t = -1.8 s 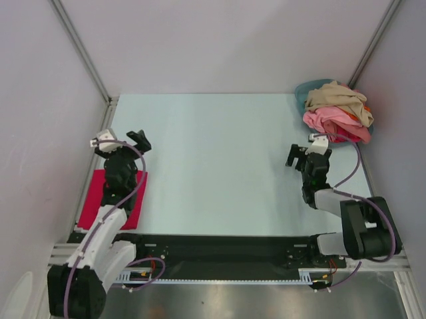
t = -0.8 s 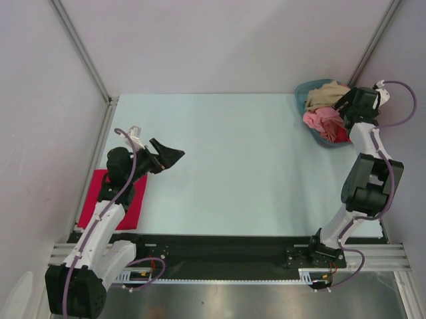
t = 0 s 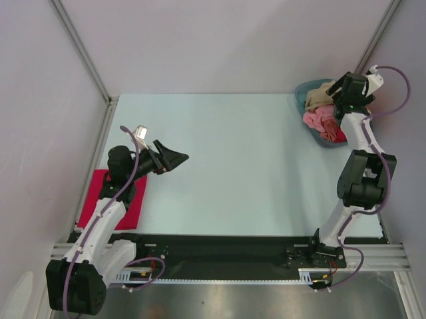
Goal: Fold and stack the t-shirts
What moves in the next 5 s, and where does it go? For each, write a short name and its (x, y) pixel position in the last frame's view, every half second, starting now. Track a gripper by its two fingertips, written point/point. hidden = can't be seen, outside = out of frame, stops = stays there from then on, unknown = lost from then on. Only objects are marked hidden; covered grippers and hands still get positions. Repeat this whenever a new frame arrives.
tan t-shirt: (338, 101) (338, 101) (344, 80) (337, 71) (276, 122) (241, 183) (242, 183) (243, 183) (249, 170) (272, 138) (249, 120)
robot's left gripper: (178, 158)/(187, 155) (178, 160)/(187, 157) (174, 164)/(184, 161) (174, 169)/(184, 164) (174, 168)/(183, 164) (195, 171)/(206, 169) (212, 167)/(230, 165) (222, 168)/(229, 168) (238, 153)/(238, 153) (239, 94)/(239, 94) (213, 81)/(213, 81)
robot's right gripper: (336, 90)/(350, 104) (336, 89)/(348, 100) (347, 75)/(347, 75) (374, 1)/(374, 1) (279, 91)/(280, 91) (238, 208)/(247, 205) (256, 172)/(271, 176) (255, 170)/(262, 172) (261, 142)/(261, 142) (322, 58)/(322, 58) (299, 38)/(299, 38)

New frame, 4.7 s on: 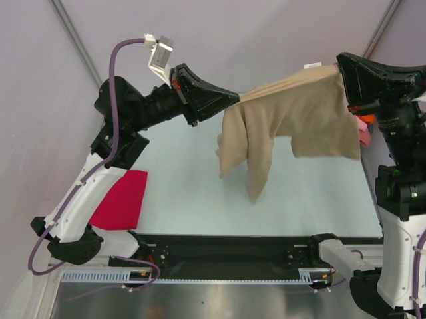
tan t-shirt: (286, 121) (216, 119) (210, 104) (256, 136) (244, 138) (241, 138) (241, 138) (241, 138) (241, 138) (236, 138) (240, 143)
robot's left gripper: (237, 94)/(237, 94) (187, 69)/(187, 69) (128, 58)/(128, 58) (226, 158)/(229, 159) (181, 152)/(188, 149) (171, 157)/(176, 152) (172, 151)/(176, 146) (172, 150)/(172, 150) (172, 148)/(172, 148) (167, 144)/(167, 144) (165, 158)/(165, 158)
robot's right gripper: (342, 48)/(342, 48) (256, 29)/(256, 29) (283, 15)/(283, 15) (300, 129)/(300, 129) (285, 124)/(298, 129) (251, 142)/(263, 147) (254, 140)/(266, 145) (250, 146)/(259, 152) (248, 149)/(256, 156) (276, 150)/(276, 150) (304, 159)/(315, 167)

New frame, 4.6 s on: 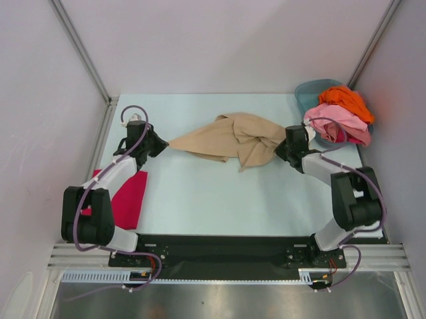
tan t-shirt: (236, 138) (240, 144) (244, 148) (244, 148) (243, 147) (240, 145) (241, 139) (266, 135) (234, 141) (222, 165) (237, 186)
robot's left gripper: (167, 144)/(167, 144) (165, 160)/(165, 160) (166, 163)/(166, 163) (167, 163)/(167, 163) (167, 163)/(167, 163) (167, 163)/(167, 163) (158, 118)/(158, 118) (127, 72)/(127, 72) (70, 63)/(70, 63) outside (114, 74)/(114, 74)
robot's right gripper: (278, 149)/(278, 149) (305, 160)/(318, 169) (276, 180)/(286, 187) (267, 182)/(276, 191) (269, 186)/(274, 191) (273, 185)/(273, 185) (318, 111)/(318, 111) (380, 60)/(380, 60) (404, 57)/(404, 57) outside (348, 75)/(348, 75)

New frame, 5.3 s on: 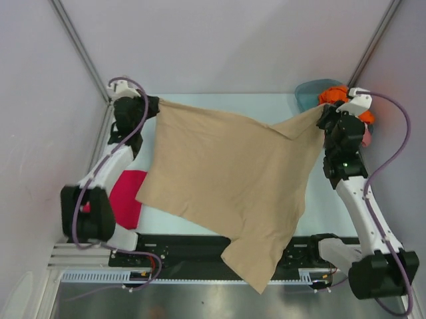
tan t-shirt: (236, 175) (242, 175) (242, 175) (240, 168) (235, 133) (219, 136) (233, 177) (234, 175) (235, 166) (236, 161) (236, 162)
robot's left gripper: (157, 98)/(157, 98) (180, 104)/(180, 104) (183, 105)/(183, 105) (180, 109)/(180, 109) (124, 50)/(124, 50) (4, 95)/(4, 95) (77, 81)/(77, 81) (154, 115)/(154, 115) (159, 109)/(159, 109) (161, 109)/(161, 109) (163, 119)/(163, 119)
robot's right gripper: (328, 105)/(328, 105) (317, 118)/(317, 118) (318, 120)/(318, 120) (318, 127)/(318, 127) (361, 60)/(361, 60) outside (389, 42)/(389, 42) (296, 90)/(296, 90) (282, 90)/(282, 90) (288, 101)/(288, 101) (297, 104)/(297, 104)

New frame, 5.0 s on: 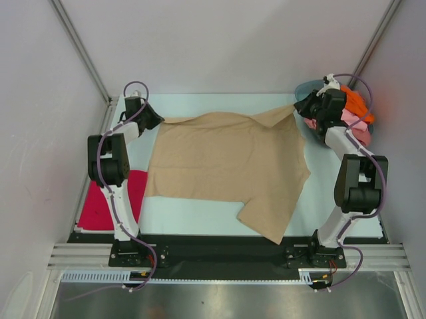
robot's left gripper: (163, 119)/(163, 119) (157, 121)/(157, 121) (154, 132)/(154, 132) (154, 134)/(154, 134) (154, 138)/(154, 138) (153, 142)/(154, 141) (153, 127)/(157, 123) (171, 133)/(173, 131) (171, 133)/(172, 131) (161, 130)/(166, 125) (180, 157)/(188, 154)
robot's right gripper: (297, 104)/(297, 104) (296, 114)/(296, 114) (296, 125)/(296, 125) (295, 139)/(295, 139) (294, 143)/(294, 143) (294, 156)/(298, 158) (287, 121)/(299, 125) (291, 125)/(301, 128) (300, 129)/(300, 129) (292, 130)/(309, 131) (272, 158)/(280, 158)

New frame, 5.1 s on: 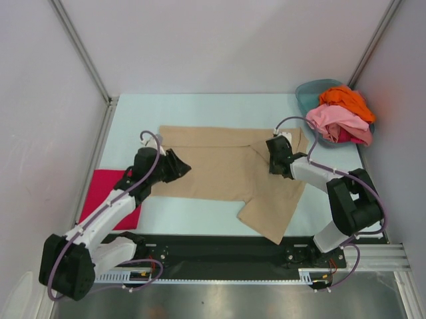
robot's left gripper: (182, 170)/(190, 167) (185, 180)/(193, 177) (188, 173)/(196, 171) (192, 172)/(199, 170) (192, 173)/(200, 171) (194, 174)/(201, 172) (241, 199)/(250, 201) (248, 208)/(256, 210) (250, 212)/(250, 212) (246, 213)/(246, 213) (247, 213)/(247, 213)
robot's right gripper: (275, 168)/(279, 168) (276, 158)/(281, 159) (288, 124)/(299, 128) (271, 157)/(287, 164) (269, 147)/(278, 154) (285, 152)/(297, 163) (288, 164)/(294, 168) (290, 188)/(290, 188) (303, 201)/(303, 201) (292, 188)/(302, 195) (288, 181)/(293, 184)

